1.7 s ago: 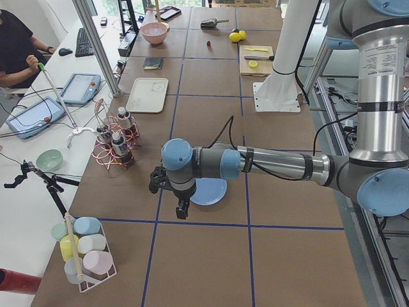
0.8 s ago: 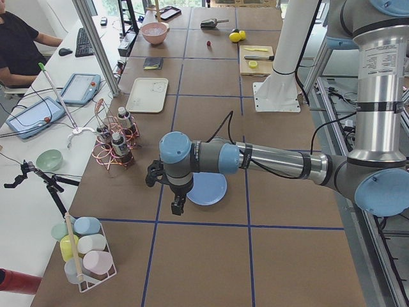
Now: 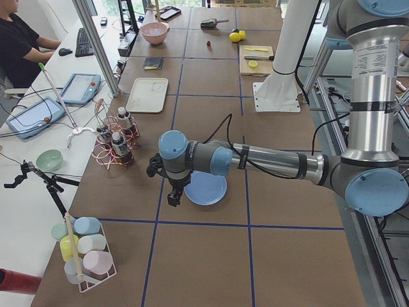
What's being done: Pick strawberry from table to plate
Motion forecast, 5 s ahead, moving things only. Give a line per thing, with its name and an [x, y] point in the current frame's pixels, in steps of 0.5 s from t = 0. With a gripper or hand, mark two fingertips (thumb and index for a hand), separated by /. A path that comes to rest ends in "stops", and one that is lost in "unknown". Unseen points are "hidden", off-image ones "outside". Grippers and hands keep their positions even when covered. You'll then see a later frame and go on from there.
blue plate: [205, 187] [205, 187] [205, 187] [205, 186] [205, 185] [205, 184] [203, 162] [200, 132] [199, 110] [203, 104] [207, 98]
hand on the left: [51, 53]/[55, 53] [51, 54]/[55, 53] [52, 54]/[56, 54] [52, 55]/[55, 54] [51, 56]/[55, 55] [51, 56]/[54, 56] [48, 60]/[51, 60] [44, 65]/[48, 65] [42, 68]/[45, 69] [42, 67]/[46, 67] [43, 65]/[46, 65]
robot's left gripper: [178, 203]/[188, 184] [182, 209]/[191, 190] [189, 208]/[196, 191] [192, 209]/[199, 192] [194, 208]/[201, 193] [195, 205]/[199, 198] [194, 191]/[195, 189] [190, 154]/[190, 153] [199, 118]/[199, 117] [208, 107]/[208, 106] [209, 106]/[209, 105]

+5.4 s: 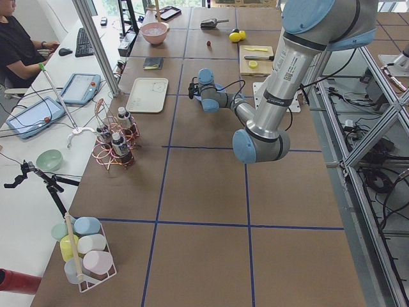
hand on the left: [43, 64]/[47, 64] [47, 60]/[50, 58] [48, 59]/[52, 56] [47, 61]/[50, 59] [44, 65]/[47, 65] [38, 71]/[41, 73] [31, 77]/[34, 80] [25, 81]/[28, 85] [24, 78]/[28, 84] stops
hand on the right: [55, 46]/[59, 44] [55, 46]/[59, 44] [55, 46]/[59, 44] [55, 46]/[59, 44] [55, 48]/[59, 46] [51, 53]/[53, 53] [46, 60]/[46, 62] [39, 67]/[37, 72] [28, 75]/[29, 82] [27, 70]/[29, 76] [25, 67]/[25, 73]
robot's left gripper: [209, 105]/[209, 104] [210, 105]/[210, 104] [210, 106]/[210, 104] [209, 109]/[211, 96] [204, 111]/[205, 98] [192, 118]/[195, 104] stops
robot's right gripper: [210, 12]/[210, 9] [210, 12]/[210, 9] [210, 12]/[210, 8] [210, 13]/[209, 10] [209, 21]/[209, 17] [210, 37]/[210, 31] [211, 47]/[211, 42] [210, 49]/[210, 44] stops

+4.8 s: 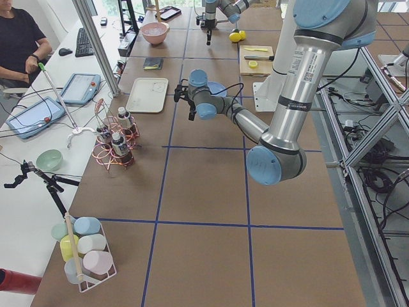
red strawberry: [208, 43] [207, 48] [212, 68] hidden hidden hidden hidden hidden [210, 93] stops
hand on the left: [27, 76]/[29, 82] [22, 77]/[25, 82] [23, 75]/[25, 82] [23, 74]/[25, 81] [24, 74]/[26, 81] [25, 76]/[27, 82] [26, 79]/[29, 84] [29, 80]/[31, 84] [28, 80]/[31, 83] [23, 77]/[28, 84] [19, 74]/[24, 85]
hand on the right: [27, 67]/[28, 73] [23, 68]/[23, 73] [35, 64]/[36, 69] [41, 63]/[43, 67] [43, 63]/[44, 67] [44, 63]/[44, 67] [44, 62]/[44, 66] [45, 61]/[45, 65] [46, 60]/[46, 64] stops
robot's left gripper: [192, 119]/[196, 105] [192, 117]/[196, 103] [193, 118]/[197, 103] [193, 118]/[197, 104] [193, 118]/[197, 104] [193, 118]/[197, 104] [193, 119]/[197, 105] [191, 128]/[195, 114] [182, 157]/[192, 143] [178, 191]/[191, 176] [174, 212]/[188, 193]
robot's right gripper: [210, 48]/[210, 46] [208, 52]/[209, 50] [213, 71]/[214, 69] [214, 91]/[216, 89] [211, 96]/[213, 94] [211, 97]/[213, 95] [210, 97]/[213, 93] [207, 79]/[212, 74] [203, 48]/[206, 44] [204, 26]/[205, 21] [209, 15]/[208, 10]

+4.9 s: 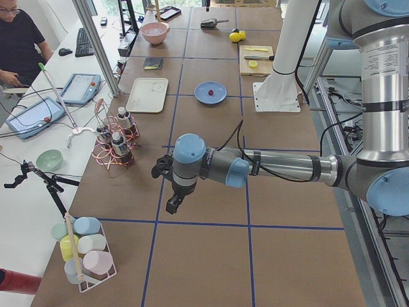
hand on the left: [17, 75]/[23, 86] [28, 69]/[33, 76] [39, 62]/[44, 65] [43, 61]/[48, 63] [42, 65]/[47, 66] [45, 61]/[49, 62] [48, 58]/[52, 59] [50, 56]/[53, 57] [46, 60]/[50, 61] [43, 64]/[47, 65] [41, 69]/[44, 70]
hand on the right: [47, 59]/[48, 63] [48, 58]/[49, 61] [49, 56]/[51, 59] stops
robot's left gripper: [174, 210]/[188, 192] [177, 217]/[190, 198] [177, 217]/[190, 198] [177, 217]/[190, 198] [177, 217]/[190, 198] [177, 217]/[190, 198] [180, 217]/[191, 196] stops
robot's right gripper: [209, 16]/[208, 11] [213, 11]/[211, 6] stops

